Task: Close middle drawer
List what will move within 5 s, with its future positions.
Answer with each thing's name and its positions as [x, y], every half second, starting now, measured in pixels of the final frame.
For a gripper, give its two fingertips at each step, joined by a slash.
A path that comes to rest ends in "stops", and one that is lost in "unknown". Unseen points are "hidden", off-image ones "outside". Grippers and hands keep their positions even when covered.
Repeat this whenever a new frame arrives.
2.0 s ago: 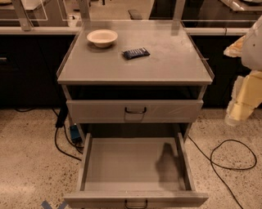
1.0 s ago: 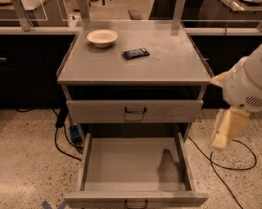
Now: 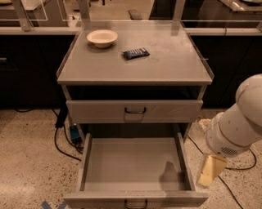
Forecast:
robot gripper: [199, 122]/[201, 186] [199, 132]/[202, 196] [198, 139]/[199, 187] [195, 151]/[195, 177] [192, 166]/[192, 170] [187, 184]/[187, 188] [182, 198]/[183, 202] [181, 199]/[181, 203] [178, 204]/[178, 207] [174, 207]/[175, 207] [171, 207]/[172, 207]

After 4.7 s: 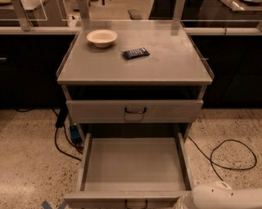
gray drawer with black handle: [136, 168] [136, 168] [136, 168] [135, 166] [135, 162] [135, 159] [135, 152] [135, 147] [135, 145] [134, 142] [134, 138]
robot gripper: [173, 207]/[174, 207] [170, 207]/[171, 207] [168, 205]/[168, 207] [166, 201]/[166, 206] [165, 196]/[166, 200] [164, 190]/[165, 195] [164, 183]/[165, 187] [163, 178]/[164, 182] [162, 174]/[163, 178] [160, 167]/[161, 171] [159, 160]/[160, 164]

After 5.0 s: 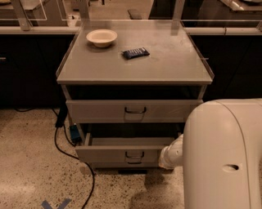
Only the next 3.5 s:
gray drawer with black handle: [134, 138] [134, 137] [134, 136] [134, 135] [134, 132] [134, 129] stops
robot gripper: [159, 160]/[160, 164] [160, 156]/[161, 160] [161, 152]/[161, 156] [157, 151]/[158, 155] [155, 147]/[156, 150] [155, 143]/[156, 146] [157, 145]/[158, 149] [160, 148]/[160, 151]

